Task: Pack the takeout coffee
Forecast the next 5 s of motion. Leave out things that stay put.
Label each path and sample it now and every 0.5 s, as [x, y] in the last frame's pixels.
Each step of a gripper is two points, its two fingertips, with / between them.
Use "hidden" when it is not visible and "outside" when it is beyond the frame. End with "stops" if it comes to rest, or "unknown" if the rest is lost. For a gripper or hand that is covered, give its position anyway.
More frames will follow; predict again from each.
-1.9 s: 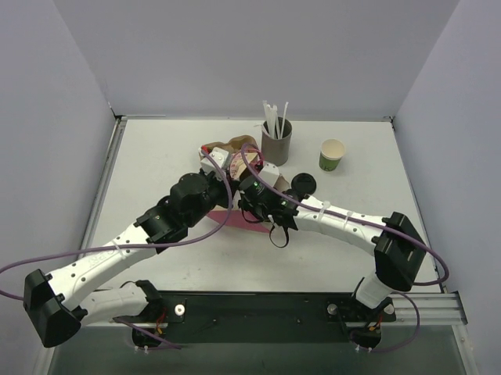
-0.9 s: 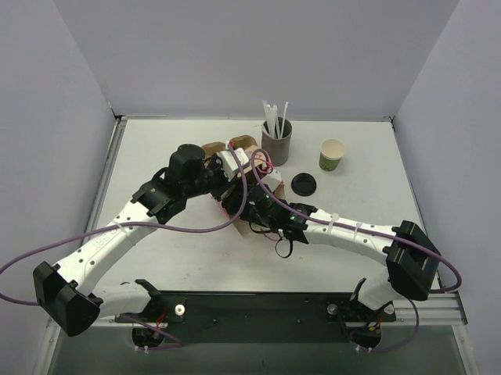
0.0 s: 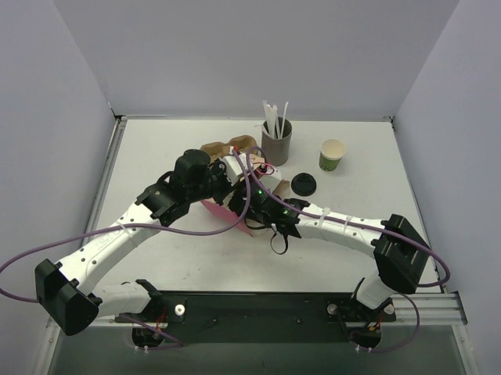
pink and tan paper bag: [245, 197] [245, 198] [245, 198] [242, 197] [240, 195] [235, 196] [235, 195] [240, 193] [242, 193] stops
robot's left gripper: [240, 185]/[240, 185] [241, 187]/[241, 187] [236, 186]/[236, 186] [233, 184]/[233, 184] [226, 180]/[226, 180] [229, 175]/[229, 175] stops
robot's right gripper: [230, 202]/[242, 206] [232, 202]/[234, 203] [236, 203]/[238, 204] [230, 200]/[238, 201] [221, 200]/[243, 203] [217, 207]/[238, 207] [216, 207]/[231, 208] [218, 202]/[233, 206] [216, 201]/[236, 206] [219, 202]/[240, 204] [219, 204]/[243, 201]

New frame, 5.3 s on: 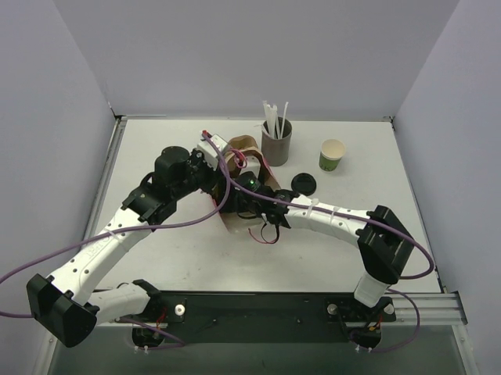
robot's left gripper: [226, 171]/[226, 171] [223, 170]/[223, 170] [224, 170]/[224, 170] [223, 170]/[223, 170] [221, 173]/[221, 173] [221, 177]/[221, 177] [220, 174]/[220, 174] [225, 185]/[225, 185] [229, 189]/[229, 189] [226, 184]/[226, 184] [220, 188]/[220, 188]
robot's right gripper: [218, 202]/[243, 198] [214, 201]/[239, 197] [213, 200]/[235, 195] [214, 199]/[234, 197] [216, 203]/[236, 203] [215, 202]/[236, 204] [217, 201]/[238, 203] [220, 210]/[241, 212] [223, 213]/[241, 214] [218, 207]/[236, 209] [217, 207]/[235, 208]

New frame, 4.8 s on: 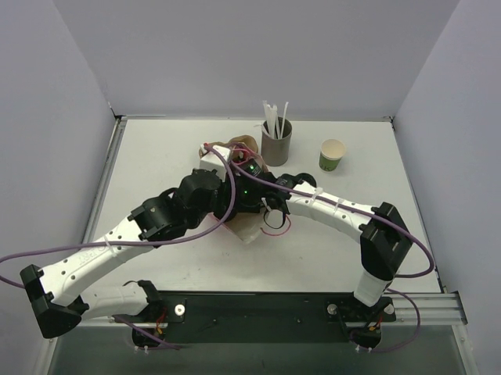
pink and tan paper bag: [242, 196] [242, 194] [237, 189] [231, 186] [228, 185] [226, 186] [223, 187] [222, 191] [226, 193] [232, 191] [243, 188]
green cup with black lid: hidden hidden hidden hidden [222, 195] [221, 196] [222, 197] hidden hidden hidden [241, 205]
robot's left gripper: [222, 186]/[222, 186] [217, 187]/[217, 187] [210, 183]/[210, 183] [209, 180]/[209, 180] [209, 180]/[209, 180] [209, 179]/[209, 179] [209, 178]/[209, 178] [212, 177]/[212, 177] [219, 184]/[219, 184] [222, 189]/[222, 189] [233, 182]/[233, 182]
robot's right gripper: [219, 207]/[236, 208] [217, 208]/[234, 208] [215, 204]/[232, 201] [219, 202]/[235, 197] [217, 208]/[232, 204] [224, 210]/[239, 205] [222, 207]/[237, 201] [215, 217]/[229, 212] [216, 211]/[230, 211] [221, 210]/[238, 211] [232, 205]/[250, 206]

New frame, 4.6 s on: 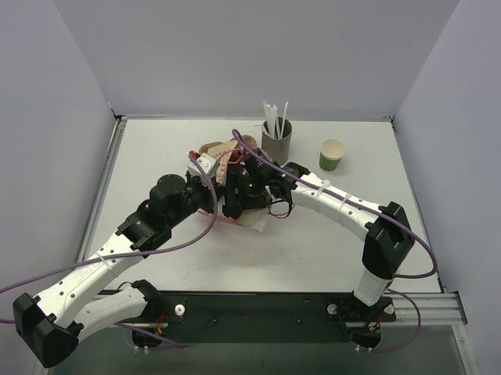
pink and tan paper bag: [233, 190] [246, 188] [245, 182] [234, 181] [231, 180] [234, 182] [239, 184] [243, 189] [246, 192] [246, 191] [242, 190]
robot's left gripper: [226, 187]/[226, 187] [234, 182]/[234, 182] [225, 171]/[225, 171] [213, 172]/[213, 172] [201, 174]/[211, 177] [206, 175]/[206, 175] [210, 185]/[210, 185] [219, 191]/[219, 191] [220, 196]/[220, 196] stops
robot's right gripper: [223, 207]/[241, 207] [234, 206]/[253, 207] [225, 202]/[244, 203] [216, 206]/[235, 206] [218, 207]/[237, 207] [220, 206]/[238, 207] [224, 210]/[242, 210] [225, 203]/[242, 204] stops

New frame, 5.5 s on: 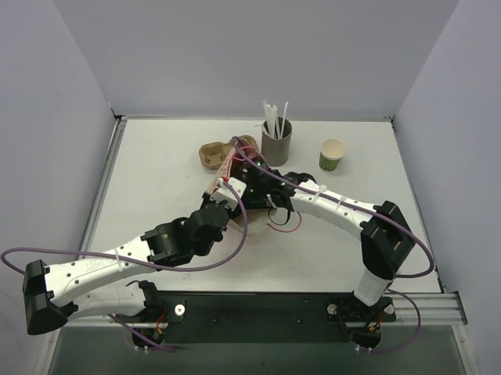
pink and tan paper bag: [243, 190] [234, 182] [224, 175] [218, 173] [219, 160] [220, 173] [220, 180] [219, 182] [218, 183] [218, 183] [223, 181]
green cup with black lid: hidden hidden [227, 162] [239, 135] [291, 136] [291, 191] [288, 213] [286, 209] [283, 204] [278, 193] [278, 193]
brown pulp cup carrier: hidden hidden hidden [218, 184] [219, 168] [221, 186] [221, 194] [220, 195] [219, 195] [219, 195] [222, 190]
robot's left gripper: [223, 199]/[223, 199] [215, 187]/[215, 187] [206, 183]/[206, 183] [204, 182]/[204, 182] [203, 172]/[203, 172] [202, 202]/[202, 202] [202, 190]/[202, 190] [202, 191]/[202, 191] [200, 191]/[200, 191] [200, 192]/[200, 192] [197, 186]/[197, 186]
robot's right gripper: [225, 207]/[242, 206] [222, 194]/[239, 192] [226, 171]/[243, 171] [243, 145]/[260, 148] [292, 141]/[310, 149] [286, 205]/[305, 209] [283, 216]/[302, 219] [277, 208]/[297, 211] [272, 199]/[297, 203] [273, 185]/[298, 190] [260, 142]/[286, 146]

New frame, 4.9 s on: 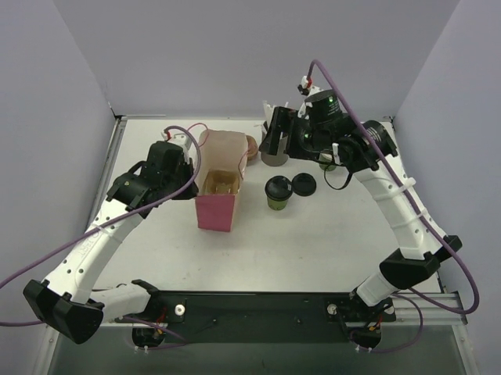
pink and tan paper bag: [220, 181] [239, 182] [242, 190] [240, 180] [229, 177] [217, 182] [213, 180] stops
brown pulp cup carrier: [220, 191] [236, 184] [233, 185] [230, 178] [224, 183] [216, 194] [209, 190] [204, 188] stops
robot's left gripper: [197, 189]/[197, 189] [207, 186]/[207, 186] [206, 190]/[206, 190] [201, 193]/[201, 193] [196, 159]/[196, 159] [192, 214]/[192, 214] [198, 191]/[198, 191] [192, 189]/[192, 189] stops
robot's right gripper: [261, 147]/[288, 151] [250, 154]/[269, 156] [262, 189]/[275, 189] [259, 191]/[269, 190] [288, 132]/[305, 136] [280, 173]/[297, 176] [271, 184]/[296, 185] [279, 180]/[294, 180] [275, 184]/[290, 184] [274, 183]/[289, 183] [279, 167]/[287, 167]

